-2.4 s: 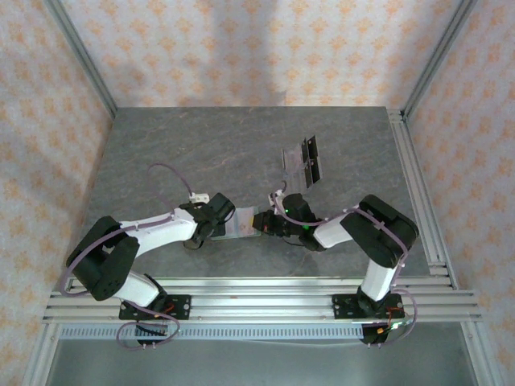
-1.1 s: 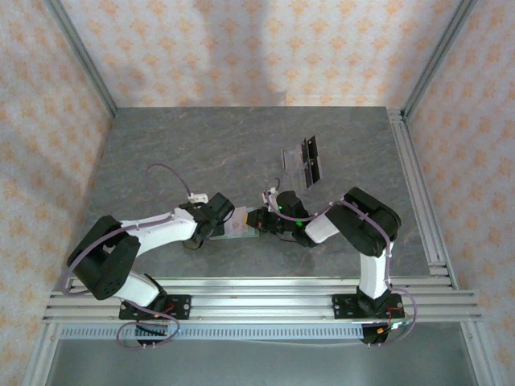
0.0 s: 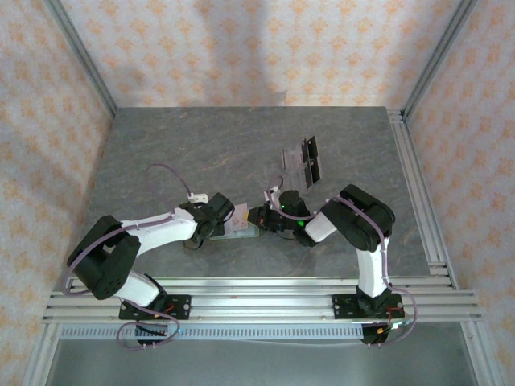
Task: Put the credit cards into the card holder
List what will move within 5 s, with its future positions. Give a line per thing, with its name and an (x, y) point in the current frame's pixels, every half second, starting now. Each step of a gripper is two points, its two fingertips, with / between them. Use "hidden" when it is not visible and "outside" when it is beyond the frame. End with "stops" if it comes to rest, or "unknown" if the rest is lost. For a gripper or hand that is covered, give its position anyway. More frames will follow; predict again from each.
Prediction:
pink patterned credit card: (242, 217) (242, 219) (241, 220) (240, 221) (238, 222) (237, 222) (237, 223) (235, 223) (234, 223) (231, 223) (228, 223)
robot's left gripper: (184, 228)/(213, 225) (184, 228)/(213, 225) (184, 228)/(213, 225) (184, 228)/(213, 225) (184, 228)/(213, 225) (182, 221)/(211, 215) (172, 229)/(201, 223) (171, 234)/(200, 227) stops
robot's right gripper: (244, 217)/(244, 217) (243, 220)/(243, 220) (244, 222)/(244, 222) (240, 220)/(240, 220) (237, 220)/(239, 221) (238, 217)/(245, 221) (247, 216)/(250, 217) (250, 223)/(251, 223) (244, 223)/(245, 223) (237, 223)/(238, 223) (232, 220)/(234, 220)

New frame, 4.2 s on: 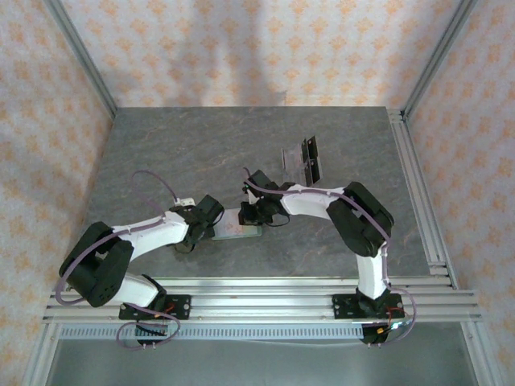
pink patterned credit card: (233, 223) (230, 223) (227, 223) (225, 223) (224, 223) (222, 223) (223, 223) (231, 224) stops
robot's right gripper: (241, 223)/(243, 223) (234, 221)/(236, 221) (235, 220)/(237, 220) (236, 218)/(238, 218) (233, 218)/(234, 218) (227, 218)/(229, 218) (236, 220)/(238, 220) (250, 223)/(252, 223) (241, 218)/(243, 218) (242, 223)/(244, 223) (238, 225)/(240, 225)

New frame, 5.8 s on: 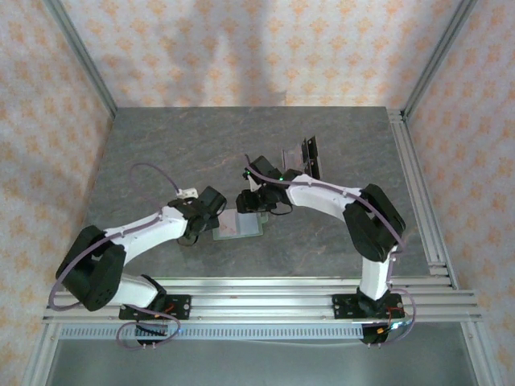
robot's left gripper: (178, 225)/(206, 218) (178, 222)/(207, 215) (178, 222)/(207, 216) (188, 222)/(217, 217) (200, 231)/(228, 228) (208, 231)/(237, 229) (211, 229)/(239, 228) (210, 229)/(238, 227) (209, 229)/(238, 227) (209, 229)/(238, 227) (206, 226)/(235, 224)
robot's right gripper: (240, 209)/(250, 208) (244, 211)/(254, 208) (243, 215)/(253, 213) (235, 216)/(244, 216) (234, 217)/(243, 217) (233, 216)/(243, 217) (233, 216)/(243, 216) (240, 211)/(250, 212) (242, 212)/(252, 213) (240, 215)/(250, 217) (235, 214)/(244, 217)

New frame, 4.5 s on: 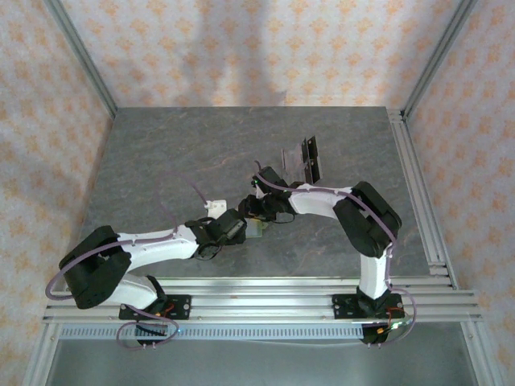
robot's left gripper: (209, 229)/(238, 227) (207, 226)/(235, 224) (193, 221)/(223, 215) (192, 225)/(221, 219) (196, 225)/(226, 221) (197, 225)/(226, 221) (198, 226)/(227, 222) (199, 226)/(228, 222) (199, 225)/(228, 221) (198, 224)/(228, 219) (195, 223)/(224, 218)
robot's right gripper: (241, 215)/(250, 217) (235, 214)/(244, 217) (220, 213)/(229, 215) (232, 202)/(242, 204) (246, 210)/(256, 211) (247, 214)/(257, 215) (241, 214)/(251, 216) (232, 217)/(242, 219) (233, 216)/(243, 218) (232, 214)/(243, 215) (222, 211)/(233, 212)

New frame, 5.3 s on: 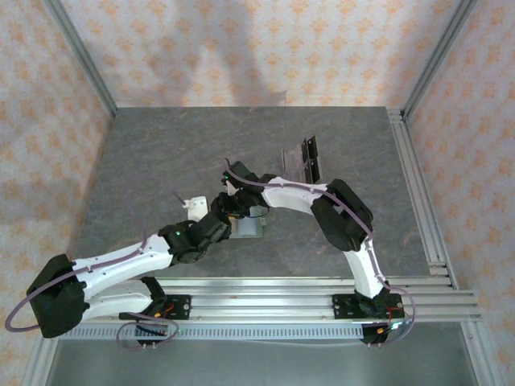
pink patterned credit card: (283, 159) hidden (283, 159) (283, 159) (283, 159) (284, 159) (282, 156) (276, 166) (270, 185) (250, 208) (245, 213)
robot's left gripper: (192, 224)/(221, 220) (191, 223)/(221, 217) (187, 210)/(216, 203) (187, 210)/(216, 204) (187, 210)/(216, 204) (187, 211)/(217, 204) (188, 211)/(218, 205) (188, 212)/(217, 206) (185, 214)/(215, 209) (190, 221)/(219, 219) (191, 224)/(220, 222)
robot's right gripper: (213, 215)/(223, 216) (239, 175)/(250, 176) (273, 153)/(284, 151) (276, 155)/(285, 153) (280, 159)/(286, 158) (283, 157)/(286, 156) (284, 156)/(285, 156) (279, 139)/(279, 139) (271, 182)/(271, 182) (253, 205)/(253, 205) (248, 210)/(248, 210)

